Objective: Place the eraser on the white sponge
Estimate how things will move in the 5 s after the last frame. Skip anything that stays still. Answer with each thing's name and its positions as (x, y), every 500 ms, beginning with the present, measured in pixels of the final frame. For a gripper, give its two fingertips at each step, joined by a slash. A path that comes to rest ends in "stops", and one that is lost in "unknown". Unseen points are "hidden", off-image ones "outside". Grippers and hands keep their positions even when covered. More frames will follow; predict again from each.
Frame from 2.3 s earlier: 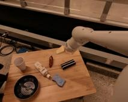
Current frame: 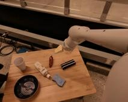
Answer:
robot's right gripper: (56, 53)/(69, 52) (54, 52)/(67, 51) (52, 51)/(65, 50) (57, 54)/(70, 54) (61, 58)/(74, 60) (61, 57)/(73, 58) (60, 56)/(72, 57) (60, 56)/(72, 56) (63, 57)/(75, 59) (65, 57)/(77, 60) (62, 57)/(74, 60)

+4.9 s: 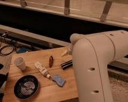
robot's right gripper: (62, 57)/(74, 60) (64, 58)/(76, 61) (66, 59)/(77, 63) (67, 61)/(77, 65) (69, 60)/(74, 62) (68, 58)/(74, 61) (64, 57)/(76, 60) (64, 55)/(75, 57) (63, 55)/(74, 58) (63, 59)/(74, 62) (63, 60)/(74, 64)

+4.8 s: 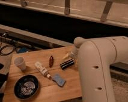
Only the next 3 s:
robot's right gripper: (63, 61)/(74, 64) (62, 60)/(74, 63) (62, 61)/(73, 64) (62, 63)/(73, 65) (63, 63)/(73, 67) (65, 64)/(70, 66) (66, 63)/(69, 65)

